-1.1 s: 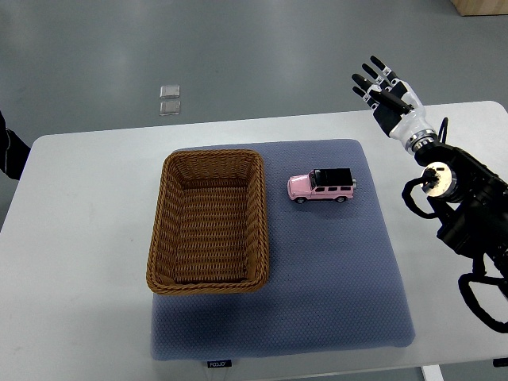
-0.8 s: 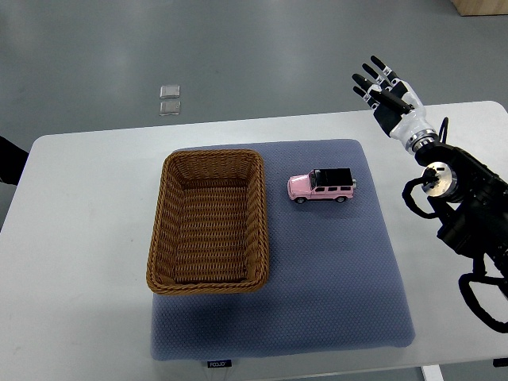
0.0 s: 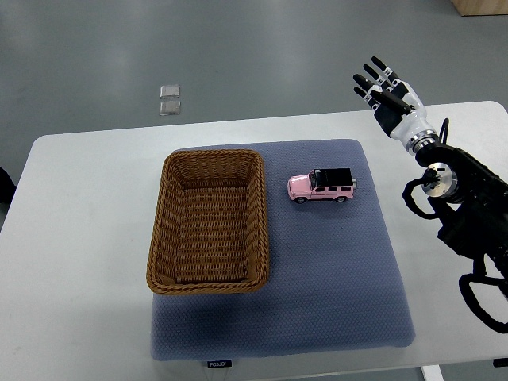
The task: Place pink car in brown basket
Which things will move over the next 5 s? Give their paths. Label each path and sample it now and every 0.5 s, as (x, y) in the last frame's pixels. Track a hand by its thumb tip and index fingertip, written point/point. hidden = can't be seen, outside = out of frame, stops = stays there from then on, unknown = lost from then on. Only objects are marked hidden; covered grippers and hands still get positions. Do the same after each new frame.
pink toy car: (321, 186) (321, 186) (321, 186) (321, 186) (321, 186) (321, 186) (321, 186) (319, 187) (318, 185) (318, 160) (292, 135)
five-fingered robot hand: (413, 110)/(374, 59) (423, 94)/(379, 42) (433, 78)/(384, 26) (394, 119)/(352, 74) (355, 160)/(319, 122) (343, 196)/(310, 160) (340, 201)/(314, 166) (335, 200)/(314, 169) (330, 195)/(314, 166) (331, 170)/(315, 141) (307, 145)/(288, 114)

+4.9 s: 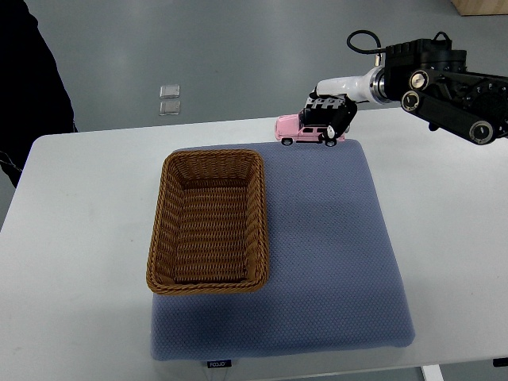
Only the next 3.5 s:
pink toy car: (310, 128) (223, 159) (218, 188) (214, 211) (208, 226) stops
five-fingered robot hand: (325, 139)/(307, 108) (242, 167)/(219, 136) (236, 196)/(212, 167) (235, 213)/(208, 186) (239, 196)/(206, 165) (269, 161)/(238, 119) (336, 141)/(303, 99) (404, 121)/(369, 78)

